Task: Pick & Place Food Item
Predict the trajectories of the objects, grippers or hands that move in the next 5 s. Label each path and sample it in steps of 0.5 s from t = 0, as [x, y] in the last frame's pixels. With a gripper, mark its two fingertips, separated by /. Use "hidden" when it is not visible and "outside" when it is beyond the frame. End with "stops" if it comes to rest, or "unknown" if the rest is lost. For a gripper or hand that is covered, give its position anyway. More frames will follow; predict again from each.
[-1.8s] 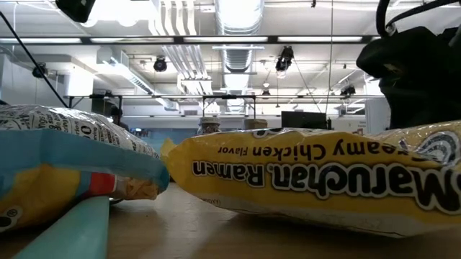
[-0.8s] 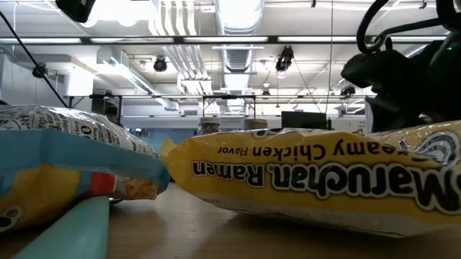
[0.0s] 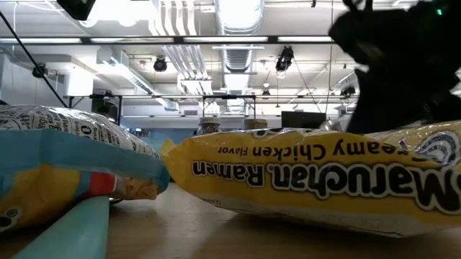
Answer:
orange-handled spoon: [369, 135] [331, 45] [311, 15] hidden hidden hidden hidden hidden hidden hidden [122, 3]
robot's left gripper: outside outside outside outside outside outside outside outside outside outside [122, 14]/[122, 14]
robot's right gripper: [345, 146]/[345, 146] [291, 39]/[291, 39] outside outside outside outside outside outside outside outside outside

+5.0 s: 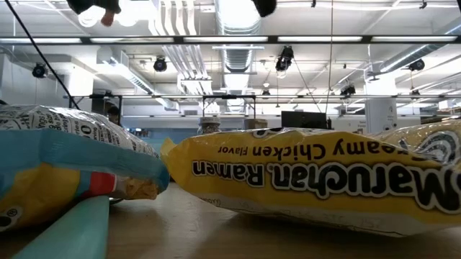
orange-handled spoon: [122, 3] [126, 73] [130, 117] hidden hidden hidden hidden hidden hidden hidden hidden
robot's left gripper: [122, 14]/[122, 14] [117, 88]/[117, 88] [109, 127]/[109, 127] [89, 142]/[89, 142] [90, 151]/[90, 151] [96, 153]/[96, 153] [93, 163]/[93, 163] [87, 165]/[86, 165] [87, 156]/[84, 156] [90, 148]/[88, 148] [90, 125]/[90, 125]

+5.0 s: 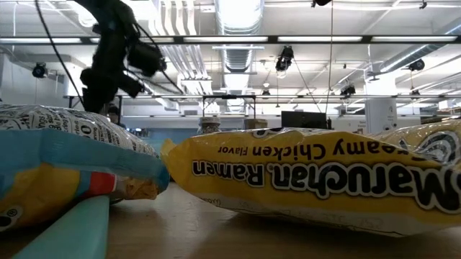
yellow Maruchan ramen packet: [326, 178] [326, 178] [326, 178] [326, 178] [326, 177] [326, 173] [334, 118] [366, 73] [341, 40] [318, 43] [328, 66]
robot's left gripper: [90, 125]/[90, 125] [103, 98]/[104, 97] [129, 60]/[128, 54] [132, 57]/[131, 51] [131, 58]/[130, 51] [125, 71]/[124, 66] [142, 53]/[140, 46] [147, 25]/[143, 16] [146, 3]/outside outside outside
robot's right gripper: outside outside/[262, 12] outside outside outside/[420, 125] outside/[460, 139] [404, 51]/[402, 51] outside outside outside [320, 26]/[321, 26]

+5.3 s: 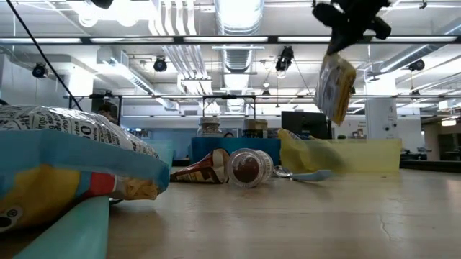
yellow Maruchan ramen packet: [335, 89] [340, 115] [345, 141] [346, 146] stops
robot's left gripper: outside outside outside [143, 2]/outside [143, 4]/outside stops
robot's right gripper: [327, 55]/[327, 55] [337, 84]/[337, 84] [337, 93]/[337, 93] [335, 94]/[335, 94] [334, 97]/[335, 97] [329, 94]/[329, 94] [316, 51]/[316, 51] [307, 41]/[307, 41] [281, 65]/[281, 65] [264, 61]/[264, 76] [273, 126]/[253, 116]

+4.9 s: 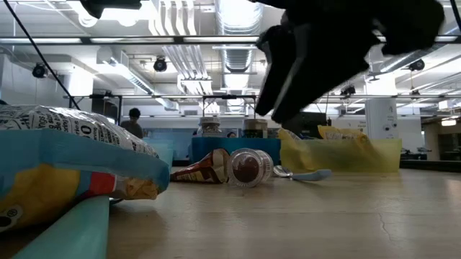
clear jar of red-brown spice: [250, 168] [250, 168] [250, 168] [250, 168] [250, 168] [250, 168] [252, 168] [255, 168] [252, 165] [246, 162] [238, 90]
robot's left gripper: [142, 6]/[140, 1] [142, 7]/[140, 1] [142, 7]/[140, 1] [142, 7]/[140, 1] [142, 7]/[140, 1] [142, 7]/[140, 1] [142, 7]/[140, 1] [142, 7]/[140, 1] [141, 7]/[140, 1] [140, 6]/[138, 0] outside
robot's right gripper: [274, 120]/[259, 114] [235, 121]/[216, 100] [206, 96]/[212, 89] [213, 99]/[242, 105] [223, 116]/[257, 125] [237, 134]/[271, 145] [237, 154]/[271, 168] [234, 174]/[269, 187] [236, 181]/[265, 188] [226, 172]/[254, 174] [224, 102]/[248, 106]

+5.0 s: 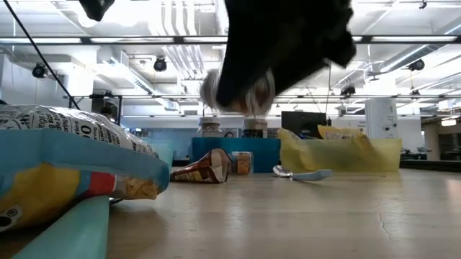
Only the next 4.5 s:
clear jar of red-brown spice: [238, 90] [224, 0] hidden hidden hidden hidden hidden hidden hidden hidden
robot's left gripper: outside outside outside outside outside outside [188, 0]/outside outside outside outside
robot's right gripper: [224, 102]/[248, 106] outside/[229, 7] outside outside outside outside outside outside outside outside

